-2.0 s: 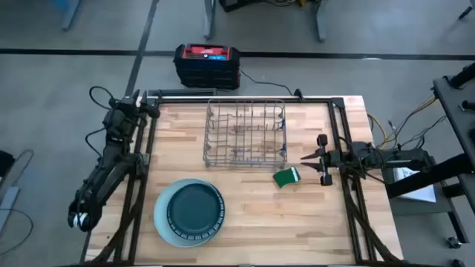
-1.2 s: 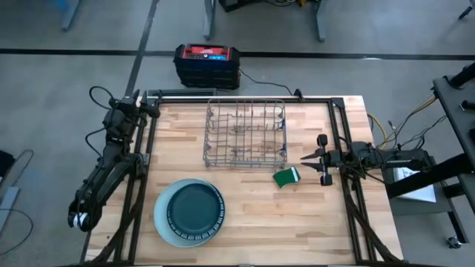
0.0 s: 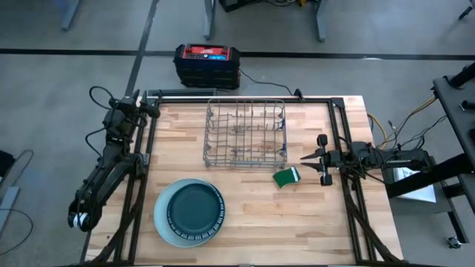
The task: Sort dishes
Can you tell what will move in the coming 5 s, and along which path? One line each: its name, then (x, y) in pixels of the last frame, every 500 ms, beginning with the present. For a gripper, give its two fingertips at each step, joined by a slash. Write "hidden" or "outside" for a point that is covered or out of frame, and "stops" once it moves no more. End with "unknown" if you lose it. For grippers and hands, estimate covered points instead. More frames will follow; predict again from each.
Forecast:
robot's left gripper: (140, 89)/(145, 90) (140, 89)/(145, 90) (140, 89)/(145, 90) (149, 94)/(152, 99) (150, 102)/(152, 109) (159, 108)/(160, 115) (167, 117)/(167, 124) (165, 121)/(164, 127) (163, 132)/(161, 138) (166, 133)/(164, 138) (167, 133)/(165, 138)
robot's right gripper: (301, 163)/(300, 159) (301, 162)/(300, 160) (301, 163)/(300, 159) (303, 158)/(303, 155) (309, 152)/(309, 148) (311, 150)/(311, 147) (303, 142)/(303, 140) (265, 150)/(265, 148) (242, 156)/(242, 153) (227, 165)/(226, 159) (216, 171)/(216, 164)

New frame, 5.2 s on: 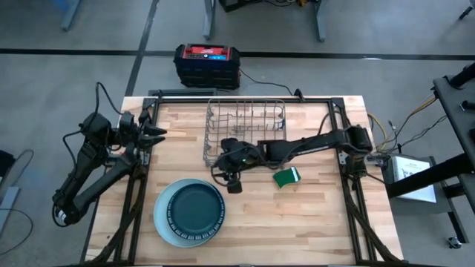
small dark teal plate: (194, 209) (195, 209) (196, 209) (196, 209) (197, 209) (199, 210) (203, 209) (208, 203) (220, 185) (224, 141) (229, 127)
robot's right gripper: (212, 175)/(211, 168) (200, 183)/(199, 175) (196, 189)/(195, 181) (197, 188)/(196, 180) (201, 188)/(201, 182) (201, 186)/(201, 185) (198, 184)/(198, 184) (199, 179)/(199, 179) (213, 157)/(213, 157) (224, 116)/(224, 116) (229, 108)/(229, 108)

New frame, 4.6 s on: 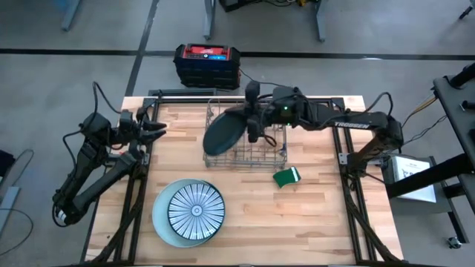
small dark teal plate: (225, 132) (230, 126) (235, 119) (241, 112) (253, 102) (263, 101) (270, 115) (273, 123) (275, 127) (276, 129) (276, 132)
robot's right gripper: (226, 112)/(226, 112) (229, 106)/(229, 106) (233, 104)/(233, 104) (235, 110)/(235, 110) (240, 98)/(240, 98) (262, 100)/(262, 100) (267, 120)/(267, 120) (268, 124)/(268, 124) (270, 132)/(270, 132) (272, 136)/(272, 136) (272, 135)/(271, 135)

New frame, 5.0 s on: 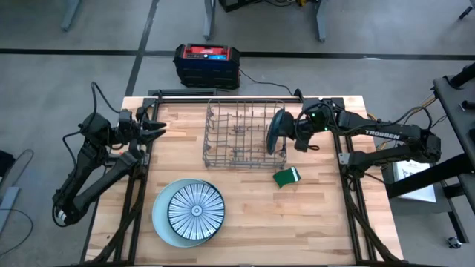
small dark teal plate: (276, 132) (276, 132) (277, 133) (277, 135) (278, 137) (280, 138) (283, 139) stops
robot's left gripper: (166, 125)/(166, 130) (166, 125)/(166, 130) (166, 125)/(166, 130) (166, 125)/(166, 130) (166, 125)/(166, 130) (166, 125)/(166, 130) (164, 133)/(162, 137) (163, 132)/(161, 135) (175, 131)/(173, 135) (188, 164)/(186, 168) (180, 204)/(177, 211)
robot's right gripper: (272, 135)/(271, 135) (273, 136)/(271, 135) (273, 137)/(271, 133) (275, 134)/(272, 129) (279, 134)/(277, 128) (286, 127)/(286, 120) (294, 121)/(296, 116) (280, 133)/(279, 128) (258, 137)/(258, 134) (250, 143)/(249, 142) (245, 171)/(245, 170)

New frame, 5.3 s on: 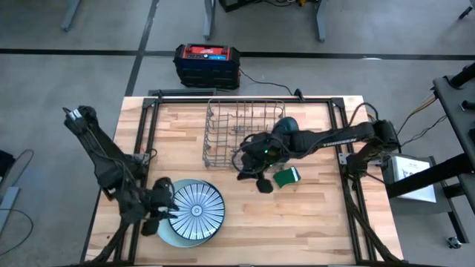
robot's left gripper: (179, 211)/(177, 218) (179, 215)/(178, 222) (179, 219)/(179, 226) (182, 221)/(183, 227) (183, 220)/(184, 226) (179, 224)/(180, 230) (178, 231)/(178, 237) (177, 227)/(176, 234) (164, 221)/(163, 227) (165, 219)/(164, 225) (169, 218)/(168, 225)
robot's right gripper: (238, 180)/(237, 179) (224, 189)/(224, 188) (216, 197)/(216, 197) (210, 194)/(210, 193) (212, 192)/(211, 187) (216, 201)/(215, 193) (218, 205)/(219, 199) (219, 212)/(220, 206) (217, 207)/(220, 201) (215, 208)/(219, 202) (210, 206)/(214, 201)

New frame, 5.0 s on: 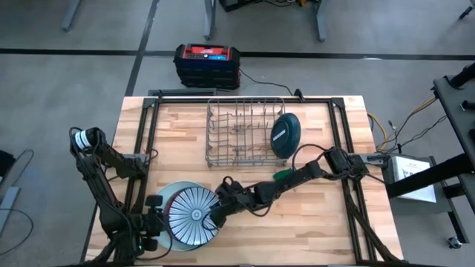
blue and white striped plate: (196, 216) (196, 214) (194, 212) (195, 210) (198, 208) (218, 176) (234, 148) (243, 140) (254, 139) (266, 138) (277, 132)
robot's left gripper: (169, 218)/(168, 225) (171, 218)/(171, 224) (169, 219)/(168, 225) (167, 219)/(167, 226) (166, 220)/(165, 227) (169, 214)/(169, 222) (173, 191)/(176, 199) (186, 161)/(190, 168) (195, 139)/(201, 144) (202, 146)/(208, 151) (207, 153)/(212, 158)
robot's right gripper: (210, 206)/(214, 201) (209, 200)/(210, 199) (209, 198)/(209, 198) (208, 197)/(208, 197) (211, 192)/(211, 192) (233, 166)/(233, 165) (251, 131)/(251, 131) (254, 127)/(254, 127) (263, 126)/(263, 126) (274, 127)/(274, 127) (283, 123)/(283, 123)

